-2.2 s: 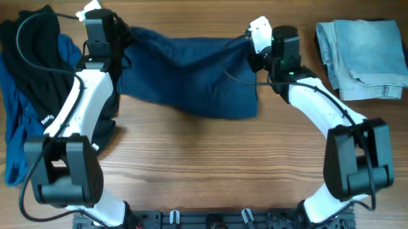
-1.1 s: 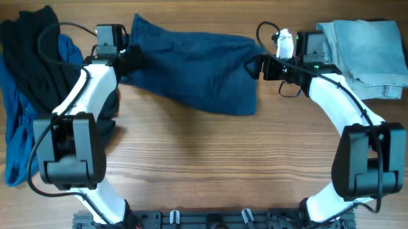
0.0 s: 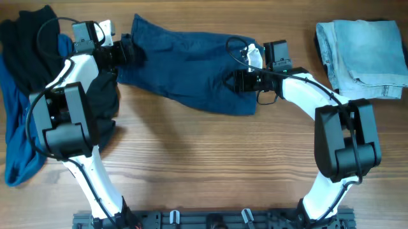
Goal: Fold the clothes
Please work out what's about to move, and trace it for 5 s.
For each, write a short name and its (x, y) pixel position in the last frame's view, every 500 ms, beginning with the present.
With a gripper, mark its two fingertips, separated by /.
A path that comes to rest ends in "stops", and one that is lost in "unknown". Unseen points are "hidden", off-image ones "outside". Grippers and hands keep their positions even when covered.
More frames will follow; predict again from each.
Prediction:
navy blue shorts: (193, 68) (203, 71) (208, 75) (200, 77) (200, 75) (205, 71) (221, 74) (228, 75) stops
robot's left gripper: (116, 53)/(139, 48) (145, 61)/(149, 60) (148, 75)/(149, 75) (136, 73)/(136, 73) (135, 70)/(135, 70) (165, 46)/(166, 46) (219, 53)/(219, 53) (219, 52)/(222, 53) (217, 43)/(247, 49) (182, 48)/(211, 47) (172, 49)/(202, 46)
robot's right gripper: (224, 82)/(238, 80) (226, 81)/(240, 80) (260, 73)/(260, 73) (265, 76)/(265, 76) (252, 82)/(252, 82) (249, 81)/(250, 81) (247, 80)/(247, 80) (291, 48)/(291, 48) (292, 51)/(292, 51) (251, 77)/(272, 78) (238, 80)/(244, 80)

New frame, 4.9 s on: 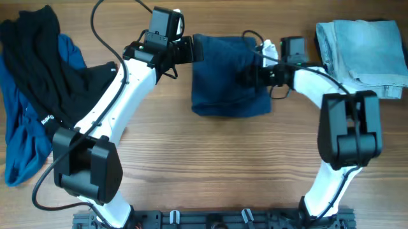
navy blue shorts: (230, 76) (233, 67) (318, 42) (363, 37) (368, 44) (368, 46) stops
robot's left gripper: (173, 49)/(202, 46) (171, 49)/(200, 46) (159, 52)/(188, 48) (154, 54)/(184, 49) (154, 52)/(185, 47) (154, 52)/(185, 47) (154, 53)/(184, 48) (154, 53)/(184, 48) (154, 53)/(184, 48) (154, 53)/(184, 48) (144, 37)/(178, 31)
robot's right gripper: (238, 77)/(255, 76) (246, 69)/(246, 69) (337, 13)/(337, 14) (397, 17)/(397, 18) (384, 49)/(383, 60) (392, 51)/(399, 70) (380, 29)/(402, 35) (356, 47)/(383, 53) (394, 0)/outside (366, 19)/(392, 10) (378, 25)/(400, 42)

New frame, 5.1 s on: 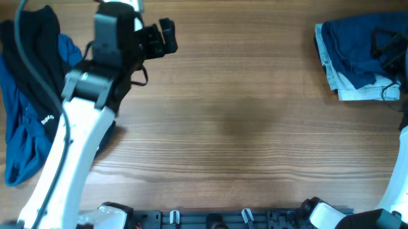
robot's left gripper: (136, 30)/(173, 24) (87, 60)/(124, 56) (99, 116)/(129, 112) (102, 124)/(131, 119) stops
robot's right gripper: (375, 30)/(395, 47) (373, 33)/(393, 51) (373, 33)/(393, 51) (373, 33)/(393, 51) (373, 33)/(393, 51) (350, 28)/(378, 42) (313, 101)/(348, 104) (291, 116)/(327, 112) (288, 119)/(322, 114) stops

